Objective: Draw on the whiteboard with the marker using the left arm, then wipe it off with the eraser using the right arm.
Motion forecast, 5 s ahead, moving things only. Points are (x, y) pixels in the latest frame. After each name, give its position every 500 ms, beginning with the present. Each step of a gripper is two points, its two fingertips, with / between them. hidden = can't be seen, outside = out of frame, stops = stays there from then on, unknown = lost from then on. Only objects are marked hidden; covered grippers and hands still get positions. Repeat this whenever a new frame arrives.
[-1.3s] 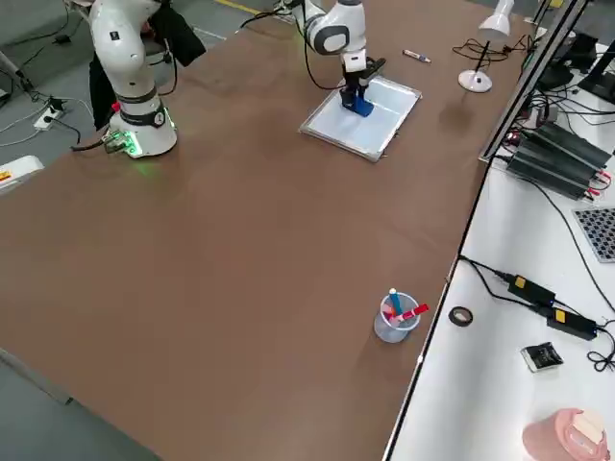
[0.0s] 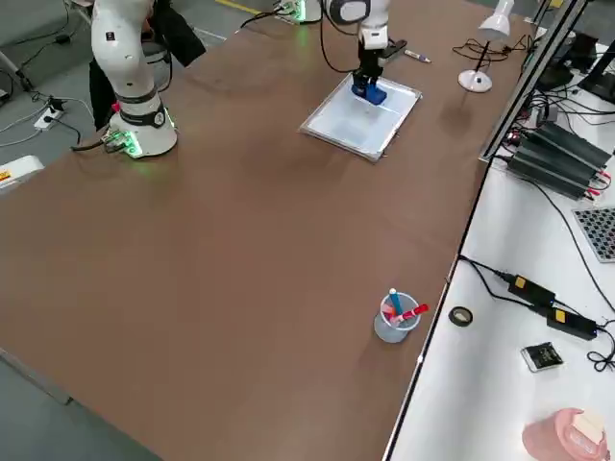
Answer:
blue eraser: (369, 92) (347, 120) (325, 148) (312, 174) (303, 193) (302, 203) stops
robot's right gripper: (364, 97)/(373, 90) (352, 110)/(360, 102) (320, 153)/(328, 144) (300, 185)/(310, 174) (296, 202)/(306, 192) (295, 208)/(305, 198) (297, 209)/(307, 198) (294, 210)/(307, 197) (294, 206)/(309, 192) (310, 166)/(327, 153) (330, 117)/(346, 103)

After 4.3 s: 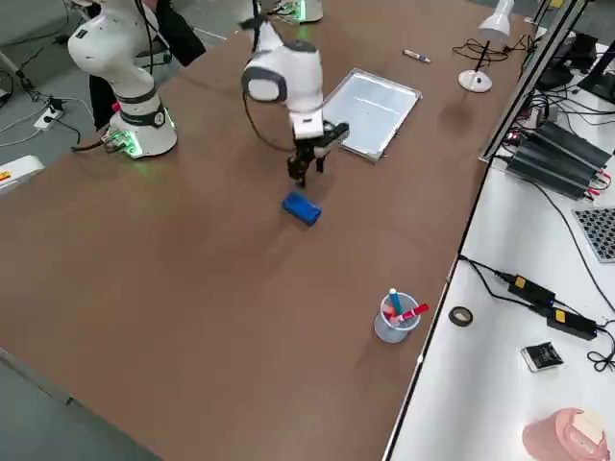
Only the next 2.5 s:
robot's right gripper: (303, 186)/(320, 173) (321, 135)/(337, 123) (329, 103)/(348, 88) (319, 81)/(344, 64) (315, 67)/(345, 50) (311, 73)/(341, 55)

